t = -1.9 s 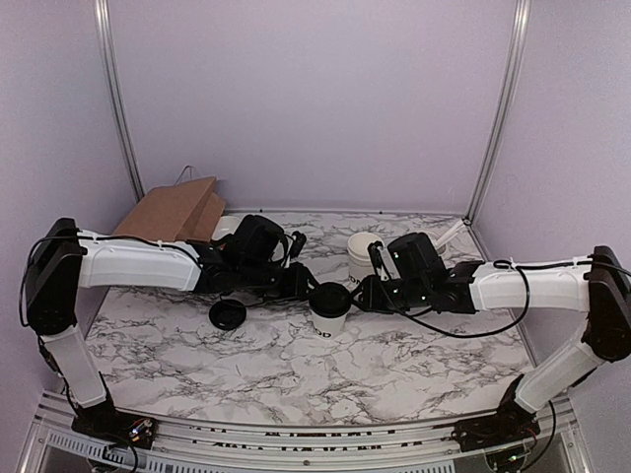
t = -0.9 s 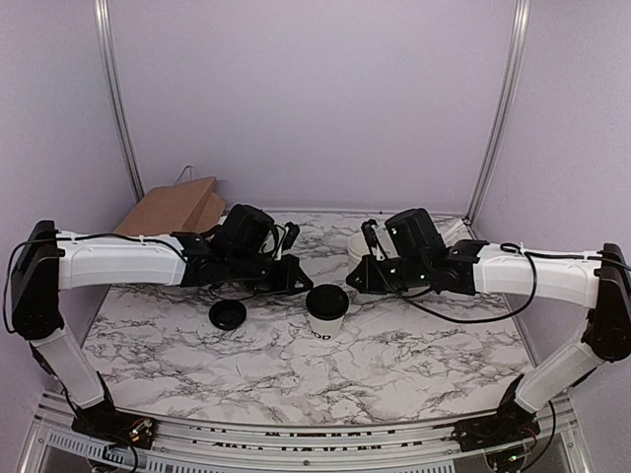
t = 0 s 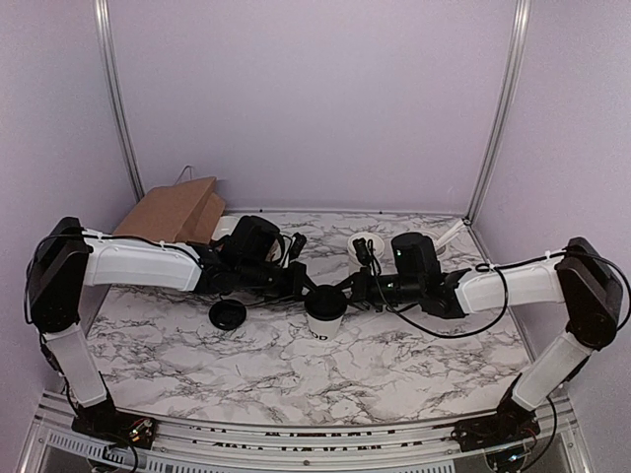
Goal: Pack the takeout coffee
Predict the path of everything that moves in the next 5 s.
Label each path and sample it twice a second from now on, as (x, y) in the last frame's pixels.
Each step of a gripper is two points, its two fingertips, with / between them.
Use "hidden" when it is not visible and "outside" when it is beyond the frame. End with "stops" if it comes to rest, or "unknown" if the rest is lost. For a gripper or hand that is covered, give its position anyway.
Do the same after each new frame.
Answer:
robot's right gripper: (330, 293)/(330, 293) (328, 273)/(328, 273) (334, 283)/(334, 283) (331, 299)/(331, 299) (333, 292)/(333, 292) (338, 283)/(338, 283) (338, 284)/(338, 284) (338, 287)/(338, 287) stops

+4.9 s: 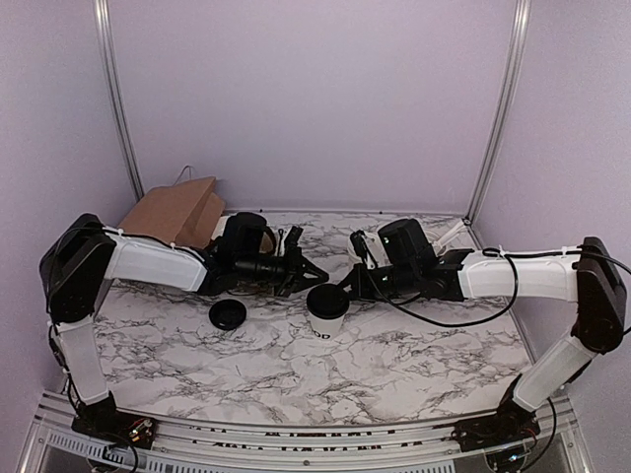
robot's left gripper: (327, 279)/(327, 279) (323, 285)/(323, 285) (329, 270)/(329, 270) (325, 283)/(325, 283) (327, 275)/(327, 275) (327, 302)/(327, 302) (327, 301)/(327, 301) (321, 276)/(324, 274) (293, 254)/(310, 247) (273, 252)/(302, 243) (254, 243)/(286, 237)
robot's right gripper: (336, 291)/(336, 291) (335, 292)/(335, 292) (334, 293)/(335, 293) (333, 292)/(333, 293) (330, 285)/(330, 285) (336, 289)/(336, 289) (336, 292)/(336, 292) (336, 282)/(341, 282) (335, 277)/(364, 273) (334, 284)/(368, 276) (332, 281)/(366, 272)

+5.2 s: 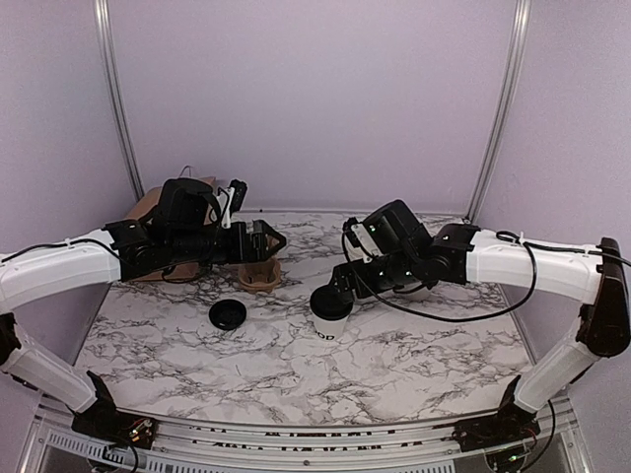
white coffee cup with black lid: (330, 311) (330, 311) (330, 311) (330, 311) (330, 311) (330, 311) (330, 311) (334, 313) (351, 317) (379, 319) (410, 314)
robot's right gripper: (331, 287)/(365, 277) (328, 294)/(364, 283) (313, 295)/(350, 284) (313, 296)/(349, 285) (314, 302)/(346, 290) (314, 302)/(344, 292) (314, 303)/(345, 292) (317, 302)/(345, 292) (336, 305)/(365, 296) (368, 307)/(397, 301) (399, 299)/(427, 297)

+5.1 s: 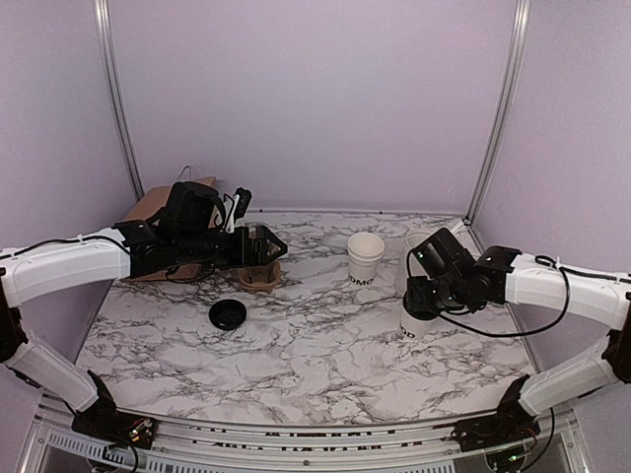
white coffee cup with black lid: (417, 312) (452, 308) (471, 304) stops
robot's left gripper: (254, 254)/(285, 249) (254, 254)/(285, 249) (254, 254)/(285, 249) (254, 254)/(285, 249) (254, 253)/(286, 248) (254, 252)/(285, 247) (254, 252)/(285, 247) (249, 247)/(280, 241) (238, 256)/(268, 250) (217, 260)/(250, 251) (228, 267)/(243, 264)
robot's right gripper: (409, 296)/(438, 296) (454, 289)/(481, 293) (467, 284)/(493, 290) (462, 284)/(496, 292) (462, 285)/(498, 292) (467, 282)/(504, 291) (469, 274)/(506, 283) (449, 239)/(488, 246) (410, 225)/(454, 228) (342, 239)/(384, 235) (330, 224)/(363, 219)

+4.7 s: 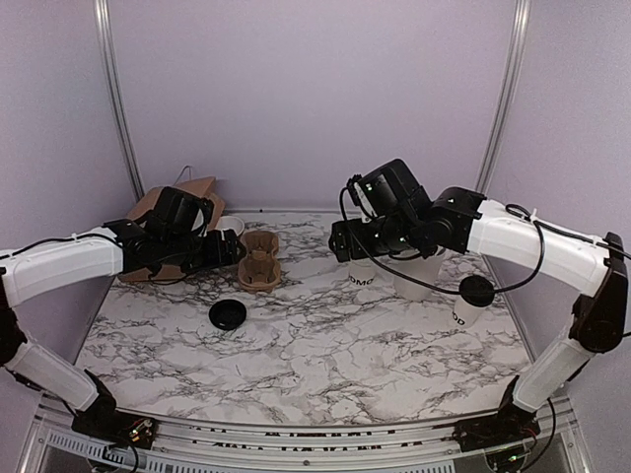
brown cardboard cup carrier: (259, 260) (259, 260) (259, 260) (259, 260) (260, 260) (262, 260) (267, 256) (271, 252) (280, 256) (316, 309) (342, 335)
robot's left gripper: (214, 260)/(245, 252) (233, 262)/(245, 260) (233, 262)/(242, 260) (236, 267)/(242, 266) (240, 268)/(241, 268) (243, 267)/(243, 267) (249, 258)/(249, 258) (251, 249)/(251, 249) (261, 249)/(261, 249) (298, 311)/(298, 311) (322, 337)/(322, 337)
robot's right gripper: (331, 243)/(368, 238) (332, 220)/(365, 215) (331, 233)/(362, 226) (327, 232)/(357, 224) (327, 233)/(357, 226) (325, 236)/(356, 229) (328, 238)/(358, 231) (320, 250)/(351, 242) (328, 239)/(360, 232) (351, 236)/(384, 230) (369, 250)/(402, 243)

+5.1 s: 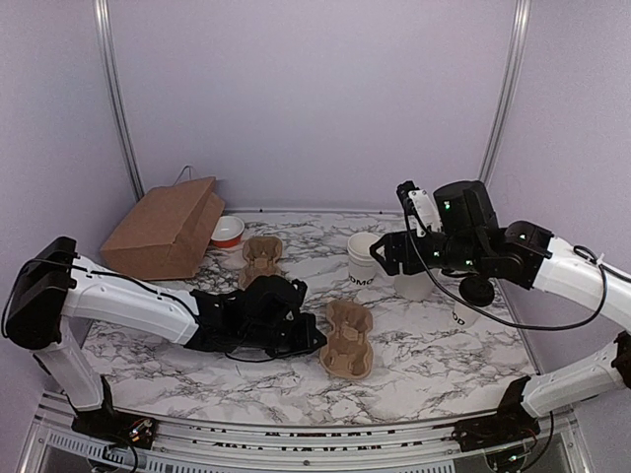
brown cardboard cup carrier: (347, 339) (363, 348) stops
brown paper bag: (165, 233) (165, 233) (165, 233) (165, 233) (165, 233) (165, 233) (165, 233) (164, 233) (165, 232) (177, 226) (176, 226)
robot's left gripper: (325, 342)/(325, 342) (339, 351)/(342, 350) (322, 345)/(340, 342) (268, 259)/(288, 254) (207, 202)/(228, 195) (193, 201)/(212, 202) (193, 204)/(206, 208) (191, 203)/(195, 204) (188, 198)/(188, 198) (176, 176)/(176, 176) (168, 179)/(168, 179)
robot's right gripper: (371, 250)/(404, 243) (377, 256)/(409, 249) (377, 256)/(410, 249) (368, 247)/(403, 242) (358, 239)/(392, 233) (354, 236)/(387, 230) (354, 235)/(388, 228) (355, 235)/(388, 229) (355, 235)/(388, 229) (353, 233)/(386, 227) (350, 233)/(382, 228)

